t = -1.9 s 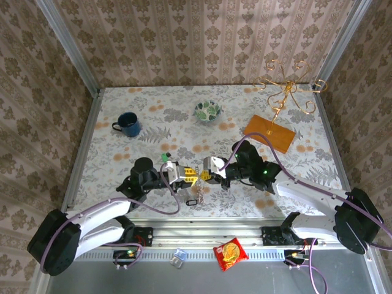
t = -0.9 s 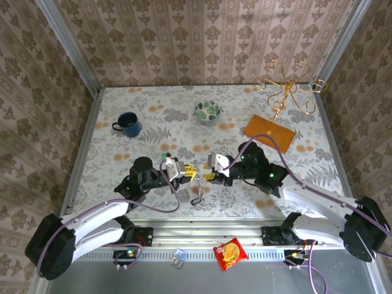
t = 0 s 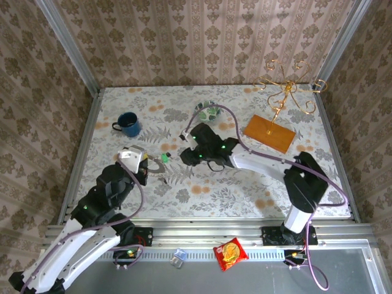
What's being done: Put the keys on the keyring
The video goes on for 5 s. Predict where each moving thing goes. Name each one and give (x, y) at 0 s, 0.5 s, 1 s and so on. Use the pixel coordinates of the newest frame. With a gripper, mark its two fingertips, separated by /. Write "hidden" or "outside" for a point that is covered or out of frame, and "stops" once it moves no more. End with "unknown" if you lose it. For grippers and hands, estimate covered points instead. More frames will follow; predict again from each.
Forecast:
large metal keyring: (153, 165) (129, 168) (129, 165) (135, 166) (141, 167) (162, 163) (183, 170) (184, 174) (184, 175) stops
key with black tag: (164, 180) hidden (137, 175) (142, 178) (148, 180) (170, 171) (190, 179) (192, 184) (191, 185) (193, 189) (193, 188)
key with green tag: (166, 157) (165, 159) (165, 159) hidden hidden hidden (211, 183) stops
robot's left gripper: (145, 154)/(145, 155) (118, 161)/(118, 161) (116, 162)/(116, 162) (118, 161)/(118, 161) (130, 157)/(130, 157) (152, 153)/(152, 153) (175, 161)/(175, 161) (179, 164)/(179, 164) (179, 164)/(179, 164) stops
robot's right gripper: (183, 157)/(187, 154) (160, 152)/(166, 149) (155, 151)/(162, 147) (165, 156)/(169, 154) (194, 172)/(197, 170) (211, 176)/(216, 173) (213, 177)/(219, 177) (212, 180)/(216, 179) (213, 180)/(217, 179) (213, 180)/(217, 179) (214, 178)/(214, 178)

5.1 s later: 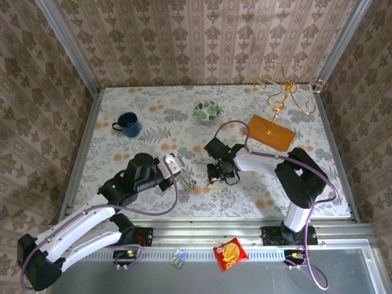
large metal keyring: (186, 177) (186, 178) (186, 178) (186, 178) (187, 178) (191, 180) (197, 182) (200, 183) stops
key with black tag: (194, 187) (194, 187) (194, 187) (194, 187) (195, 188) (196, 192) (199, 197) stops
key with green tag: (210, 182) (211, 181) (211, 181) hidden hidden (214, 169) (215, 173) (210, 177) (203, 177) (202, 175) (202, 173)
robot's left gripper: (181, 166)/(181, 166) (181, 167)/(181, 167) (181, 167)/(181, 167) (181, 167)/(181, 167) (182, 168)/(182, 168) (188, 170)/(188, 170) (195, 171)/(195, 172) (198, 174)/(198, 174) stops
robot's right gripper: (214, 178)/(214, 178) (212, 176)/(214, 176) (213, 177)/(215, 177) (214, 177)/(214, 177) (216, 167)/(216, 167) (215, 164)/(215, 164) (216, 171)/(216, 171) (210, 177)/(210, 176) (204, 175)/(204, 174) (203, 173)/(203, 173) (203, 171)/(203, 171)

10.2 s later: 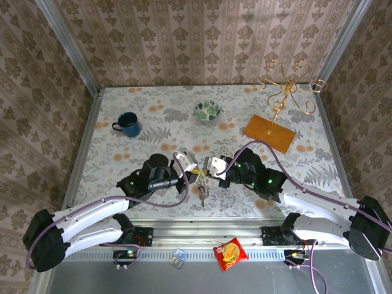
robot's right gripper: (204, 170)/(204, 169) (204, 168)/(204, 168) (204, 168)/(204, 168) (204, 169)/(204, 168) (204, 169)/(204, 169) (203, 170)/(203, 170) (204, 177)/(204, 171) (211, 170)/(213, 164) (206, 175)/(207, 170) stops

